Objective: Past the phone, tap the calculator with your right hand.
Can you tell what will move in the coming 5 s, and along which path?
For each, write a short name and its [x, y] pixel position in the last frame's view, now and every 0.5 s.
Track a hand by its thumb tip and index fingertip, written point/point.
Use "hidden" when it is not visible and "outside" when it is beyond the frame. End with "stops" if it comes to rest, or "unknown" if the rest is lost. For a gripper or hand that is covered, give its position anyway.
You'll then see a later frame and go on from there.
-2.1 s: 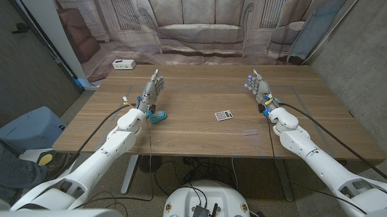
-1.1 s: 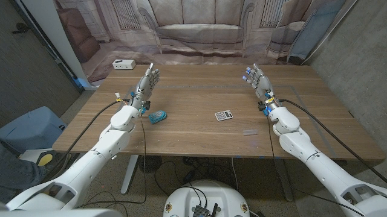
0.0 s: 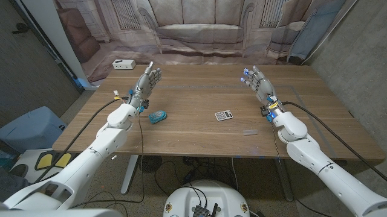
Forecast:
right robot hand: [254, 66]/[246, 71] [252, 70]/[244, 72] [250, 73]/[243, 74] [244, 77]/[239, 77] [238, 82]/[236, 80] [230, 88]/[232, 82] [224, 92]/[229, 84] [220, 95]/[227, 85] [219, 97]/[226, 88] [218, 99]/[225, 92] [216, 102]/[223, 95]

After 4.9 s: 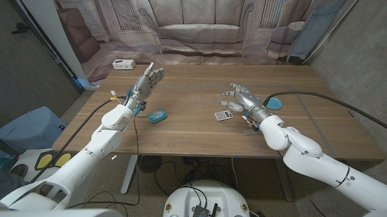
right robot hand: [216, 102]/[223, 94] [214, 105]/[221, 97] [213, 108]/[219, 101] [213, 110]/[219, 103] [213, 111]/[219, 105] [213, 111]/[219, 106] [213, 112]/[220, 108] [213, 113]/[220, 109] [214, 113]/[221, 110] stops

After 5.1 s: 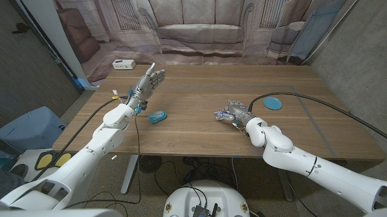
right robot hand: [214, 113]/[222, 113] [214, 113]/[222, 113] [214, 113]/[222, 112] [214, 113]/[222, 112] [214, 113]/[222, 112] [214, 112]/[221, 111] [213, 111]/[220, 107] [213, 108]/[219, 101] [213, 106]/[219, 94] [213, 104]/[220, 90] [213, 101]/[221, 88]

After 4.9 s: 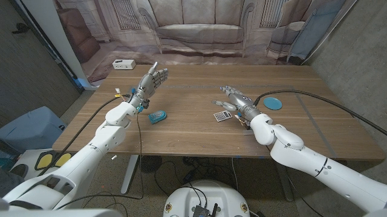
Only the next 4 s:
left robot hand: [157, 62]/[167, 69] [157, 61]/[167, 69] [157, 61]/[167, 68] [158, 60]/[168, 67] [160, 60]/[169, 67] [161, 59]/[171, 66] [163, 58]/[172, 65] [164, 56]/[173, 64] [166, 54]/[174, 62]
right robot hand: [213, 102]/[221, 89] [213, 98]/[221, 86] [214, 93]/[222, 83] [219, 87]/[225, 78] [223, 80]/[228, 74] [229, 74]/[232, 71] [238, 68]/[238, 68] [248, 64]/[243, 67] [256, 62]/[247, 67]

